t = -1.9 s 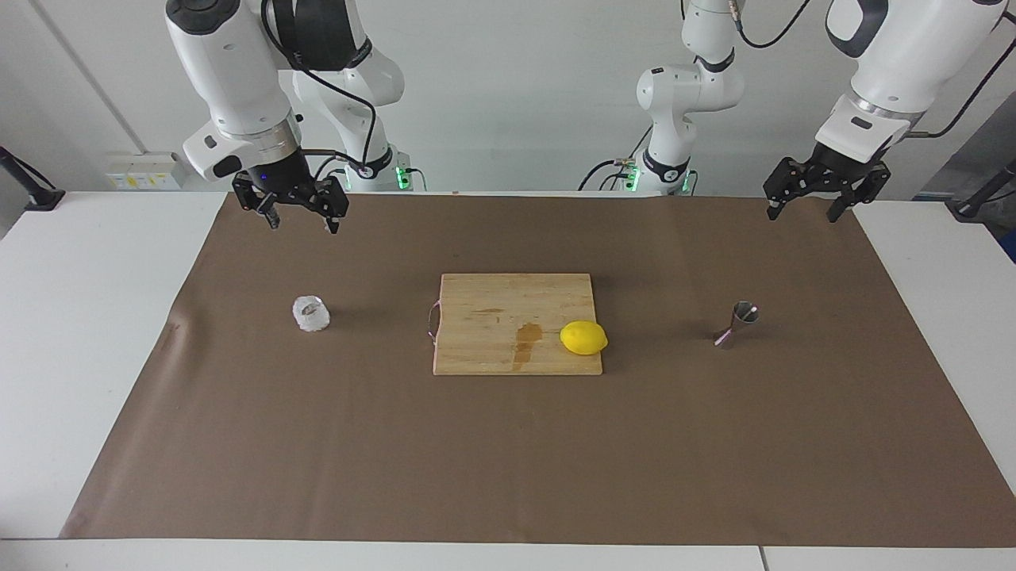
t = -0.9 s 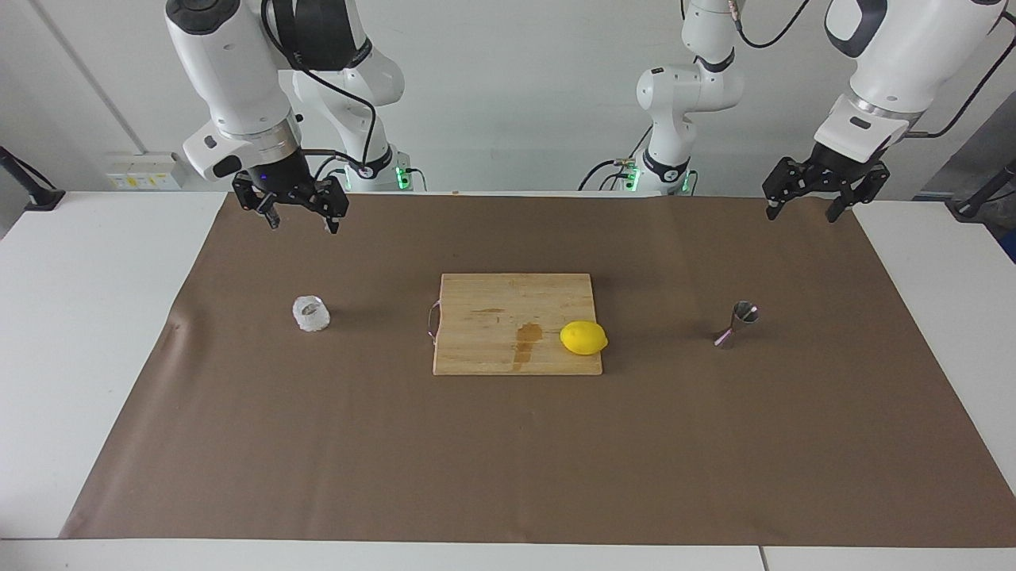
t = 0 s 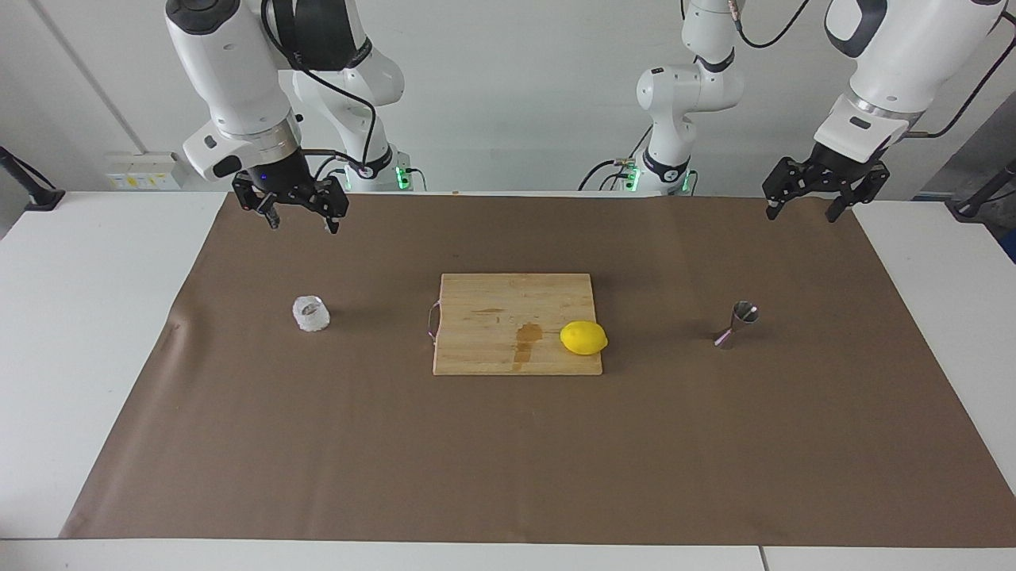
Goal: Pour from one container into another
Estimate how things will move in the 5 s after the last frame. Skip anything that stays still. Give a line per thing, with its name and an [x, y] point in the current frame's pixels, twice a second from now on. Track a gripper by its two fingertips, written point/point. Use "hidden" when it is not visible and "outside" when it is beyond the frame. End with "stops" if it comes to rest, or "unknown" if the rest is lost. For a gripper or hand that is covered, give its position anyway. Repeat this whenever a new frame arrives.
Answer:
robot's left gripper: [775, 215]/[830, 217] [798, 219]/[853, 218] [778, 244]/[818, 246] [767, 281]/[787, 270] [775, 299]/[775, 270] [767, 319]/[756, 281] [771, 335]/[754, 295] [760, 335]/[745, 296] [753, 331]/[740, 293] stops

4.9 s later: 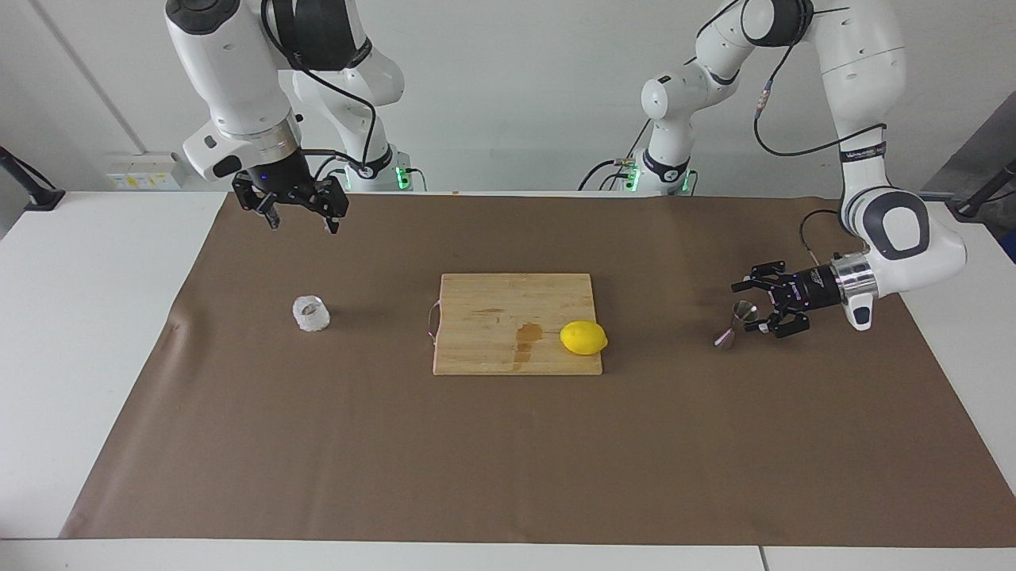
metal jigger: [735, 325] [733, 325] [733, 324] [733, 324] [733, 324] [734, 324] [735, 325] [735, 325] [735, 324] [726, 320] [690, 308]
robot's left gripper: [747, 328]/[735, 292] [744, 327]/[733, 294] [742, 327]/[730, 295] [739, 325]/[729, 297] [738, 325]/[729, 299] [740, 326]/[730, 299] [750, 331]/[736, 297] [747, 329]/[735, 302] [744, 326]/[735, 306] [734, 321]/[726, 301] [664, 291]/[661, 272]

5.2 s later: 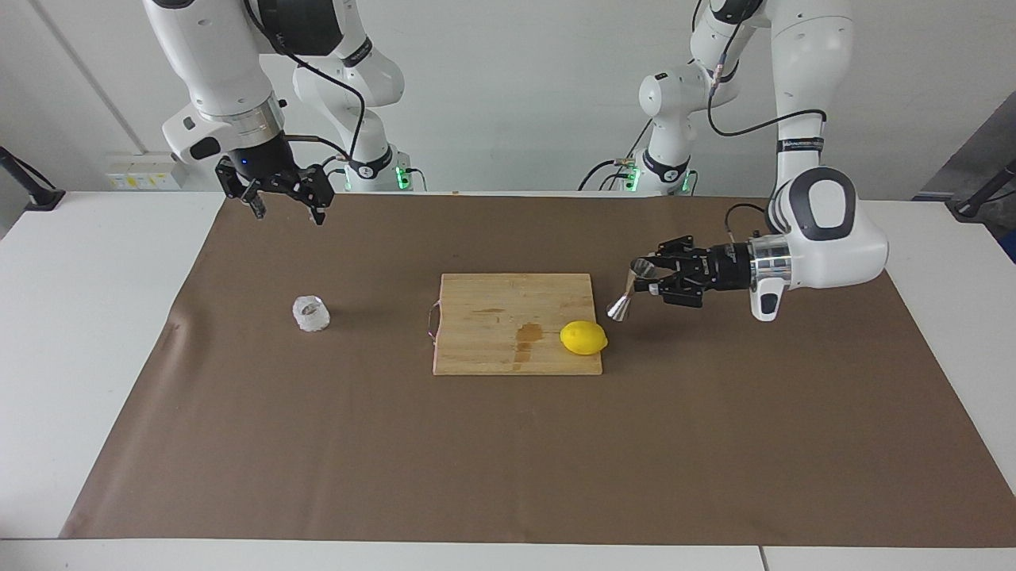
metal jigger: [630, 289] [529, 292] [508, 295] [491, 300] stops
robot's left gripper: [629, 285]/[628, 266] [532, 288]/[533, 269] [497, 298]/[496, 279] [488, 301]/[487, 282] [486, 302]/[485, 283] [495, 311]/[493, 278] [529, 308]/[531, 277] [584, 320]/[593, 294] [627, 320]/[653, 305] [671, 299]/[712, 290] [728, 275]/[775, 270]
robot's right gripper: [264, 214]/[319, 220] [259, 214]/[313, 221] [252, 214]/[306, 221] [253, 214]/[308, 221] [254, 214]/[308, 221] [250, 214]/[304, 221] [250, 215]/[305, 221] [252, 236]/[308, 223] [261, 275]/[301, 242] [276, 306]/[298, 267] [290, 319]/[306, 282]

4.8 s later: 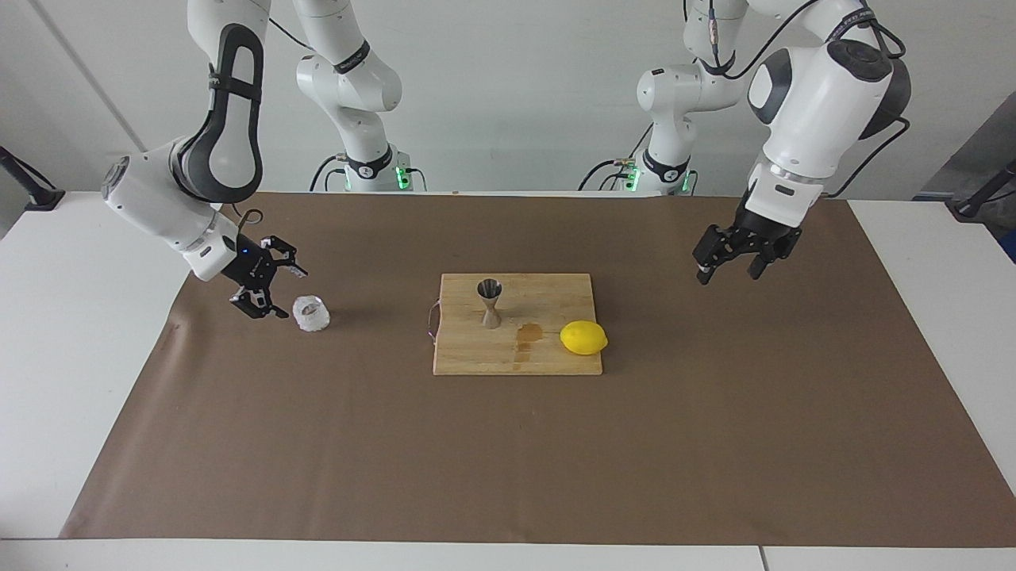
small clear glass: [311, 312] [311, 312] [311, 312] [311, 312] [314, 312] [316, 312] [336, 308] [365, 300] [392, 297] [430, 288] [459, 284]
robot's left gripper: [706, 280]/[753, 275] [749, 275]/[798, 272] [771, 273]/[823, 273] [767, 263]/[818, 264] [766, 230]/[818, 230] [765, 224]/[818, 225] [762, 226]/[814, 226] [762, 230]/[815, 229] [772, 236]/[823, 234] stops
robot's right gripper: [286, 315]/[304, 277] [297, 323]/[311, 287] [308, 329]/[321, 293] [309, 332]/[322, 296] [317, 326]/[323, 307] [318, 328]/[326, 309] [344, 322]/[352, 302] [379, 317]/[387, 296] [414, 311]/[422, 290] [440, 304]/[448, 284] [458, 301]/[462, 283]

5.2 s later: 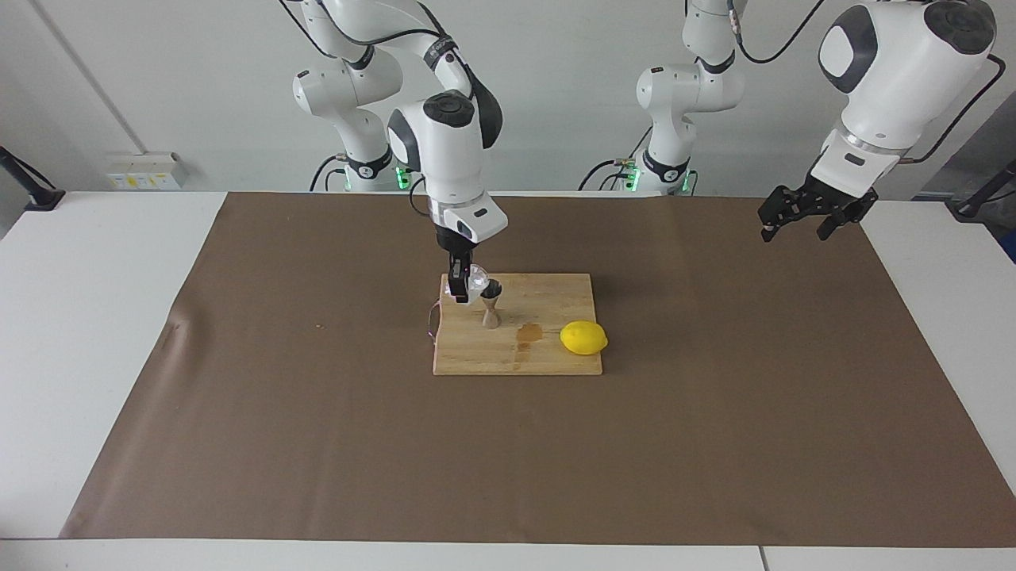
small clear glass: [468, 284] [467, 287] [468, 285] [467, 285] [465, 283] [467, 281] [469, 279] [471, 277] [466, 276] [460, 276] [438, 285]
robot's right gripper: [462, 301]/[465, 284] [462, 303]/[461, 287] [466, 302]/[461, 287] [466, 302]/[457, 288] [464, 300]/[454, 287] [467, 298]/[457, 284] [470, 294]/[463, 280] [465, 295]/[460, 280] [463, 293]/[460, 277] [456, 293]/[456, 276] [431, 302]/[434, 283]

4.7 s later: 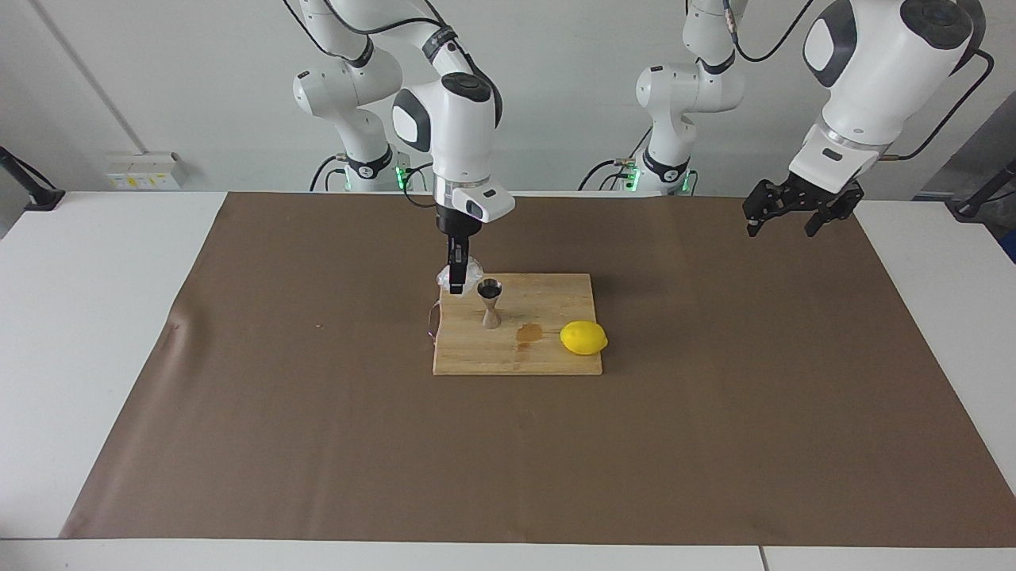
small clear glass: [460, 278] [419, 291] [382, 303] [354, 309] [342, 312] stops
robot's right gripper: [449, 295]/[451, 278] [413, 308]/[418, 289] [383, 322]/[388, 302] [356, 325]/[361, 306] [342, 329]/[347, 311] [341, 330]/[346, 312] [342, 331]/[347, 312] [337, 336]/[346, 302] [338, 329]/[348, 294] [319, 305]/[338, 268] [274, 277]/[319, 246]

